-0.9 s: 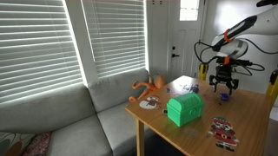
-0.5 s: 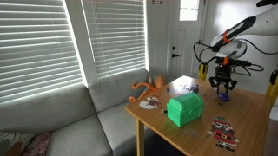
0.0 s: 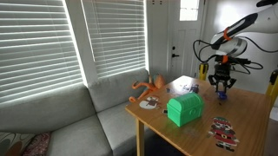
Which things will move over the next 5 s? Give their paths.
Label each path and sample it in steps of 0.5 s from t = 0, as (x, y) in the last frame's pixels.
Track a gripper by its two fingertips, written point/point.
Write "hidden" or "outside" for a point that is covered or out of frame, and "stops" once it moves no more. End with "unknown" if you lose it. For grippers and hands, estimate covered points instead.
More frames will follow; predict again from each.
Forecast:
small blue toy: (222, 95) (216, 86) (214, 86) (212, 86) (209, 84) (210, 80) (211, 77) hidden hidden hidden hidden
gripper: (225, 94)/(218, 92) (219, 84)/(213, 83) (215, 83)/(208, 82) (213, 83)/(207, 82) (211, 80)/(205, 79) (210, 79)/(204, 79) (213, 74)/(207, 74) (214, 73)/(208, 73) (211, 77)/(205, 77) (211, 78)/(205, 78) (211, 85)/(205, 85)

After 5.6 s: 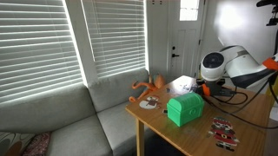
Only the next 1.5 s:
gripper: (213, 86)/(203, 85) (216, 84)/(200, 82) (221, 78)/(204, 77) (230, 74)/(214, 75)

